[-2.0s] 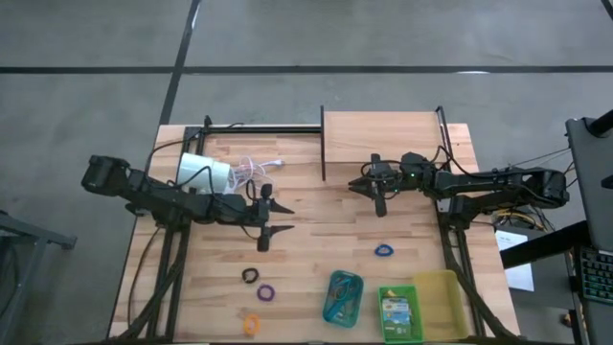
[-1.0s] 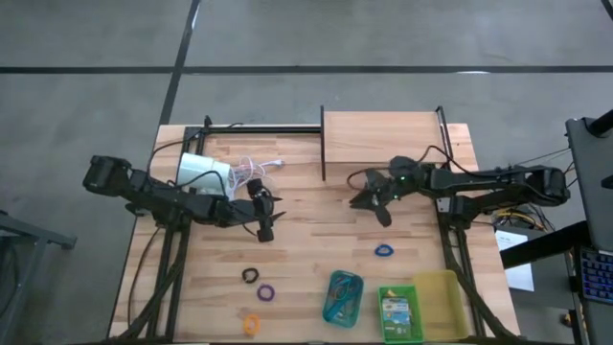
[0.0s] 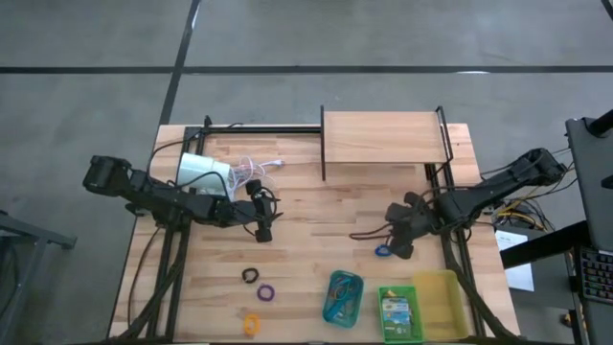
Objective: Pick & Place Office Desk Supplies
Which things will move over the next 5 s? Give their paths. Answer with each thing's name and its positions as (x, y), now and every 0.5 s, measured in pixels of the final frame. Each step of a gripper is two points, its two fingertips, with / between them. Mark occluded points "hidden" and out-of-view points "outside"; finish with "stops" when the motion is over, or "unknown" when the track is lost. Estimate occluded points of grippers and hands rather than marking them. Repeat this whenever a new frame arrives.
blue hair tie: (384, 250) (384, 250) (384, 250) (384, 250) (384, 250) (384, 250) (389, 251) (415, 267) hidden hidden hidden
robot's right gripper: (389, 232)/(391, 225) (387, 244)/(389, 233) (386, 250)/(389, 240) (386, 248)/(387, 242) (386, 246)/(386, 244) (382, 247)/(383, 246) (394, 242)/(395, 241) (421, 267)/(421, 266) (438, 279)/(439, 278) stops

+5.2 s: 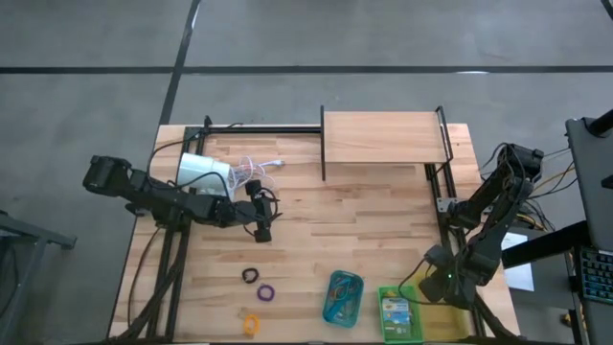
robot's left gripper: (280, 201)/(282, 213) (280, 201)/(282, 213) (280, 201)/(282, 213) (280, 201)/(282, 213) (280, 201)/(282, 213) (279, 201)/(282, 213) (279, 201)/(281, 213) (279, 201)/(281, 213) (278, 203)/(280, 215) (260, 229)/(264, 240) (248, 245)/(254, 255)
robot's right gripper: (436, 284)/(438, 283) (433, 286)/(438, 282) (433, 276)/(437, 272) (392, 238)/(394, 233) (344, 232)/(344, 226) (330, 221)/(331, 216) stops

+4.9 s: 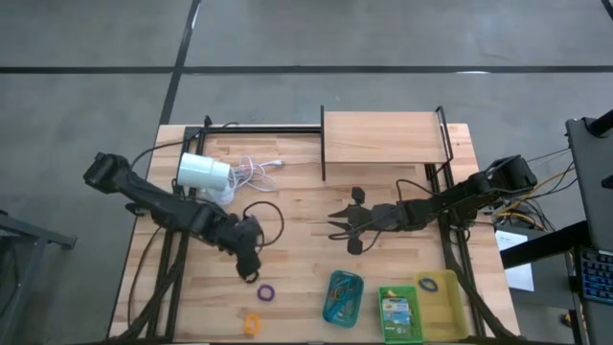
black hair tie: (250, 275) (250, 275) (250, 275) (250, 275) (253, 274) (258, 272) (262, 269) (295, 240) (315, 229) (324, 235) (325, 237)
robot's left gripper: (253, 246)/(258, 257) (234, 256)/(242, 265) (239, 264)/(246, 272) (241, 268)/(246, 277) (245, 267)/(248, 272) (251, 269)/(252, 271) (258, 265)/(258, 266) (290, 236)/(290, 237) (310, 224)/(311, 225) (323, 231)/(324, 232) (318, 232)/(320, 234)

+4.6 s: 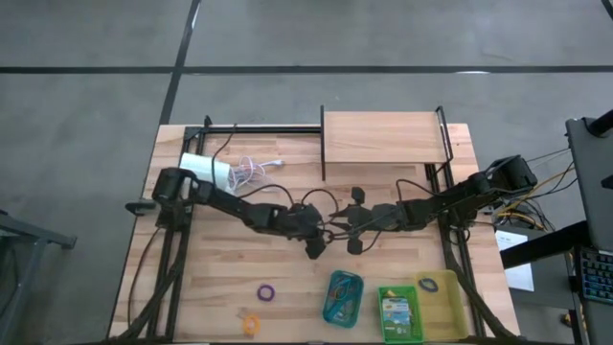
robot's left gripper: (322, 232)/(323, 233) (318, 232)/(320, 234) (316, 229)/(321, 237) (307, 218)/(311, 229) (310, 208)/(312, 219) stops
robot's right gripper: (327, 222)/(328, 216) (327, 221)/(328, 217) (327, 222)/(328, 216) (327, 221)/(328, 217) (327, 221)/(328, 216) (327, 221)/(328, 217) (327, 221)/(328, 216) (327, 221)/(328, 217) (327, 222)/(328, 217) (327, 221)/(327, 217) (331, 238)/(331, 234)

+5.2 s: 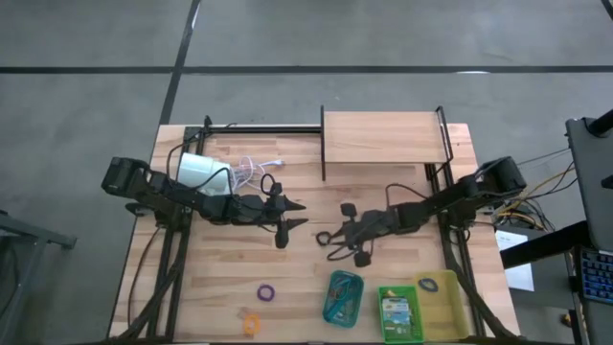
robot's right gripper: (330, 244)/(329, 240) (326, 254)/(325, 251) (326, 245)/(324, 241) (326, 244)/(324, 240) (329, 240)/(327, 237) (326, 239)/(326, 238) (327, 232)/(327, 231) (366, 241)/(366, 239) (414, 281)/(415, 279) (433, 291)/(434, 290) (429, 298)/(429, 297)

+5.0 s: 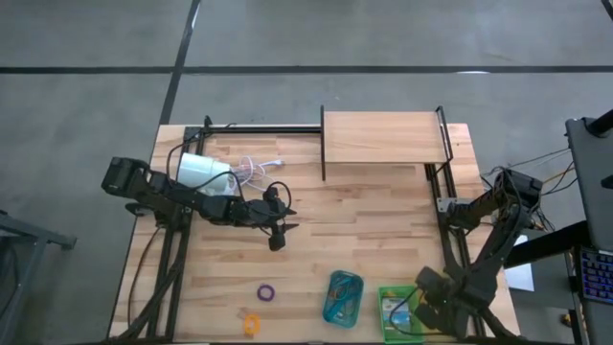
robot's right gripper: (429, 298)/(429, 297) (428, 296)/(431, 292) (430, 297)/(436, 291) (408, 268)/(412, 260) (384, 237)/(387, 230) (362, 223)/(363, 215) (356, 215)/(357, 207) (352, 212)/(353, 205) (349, 209)/(350, 201) stops

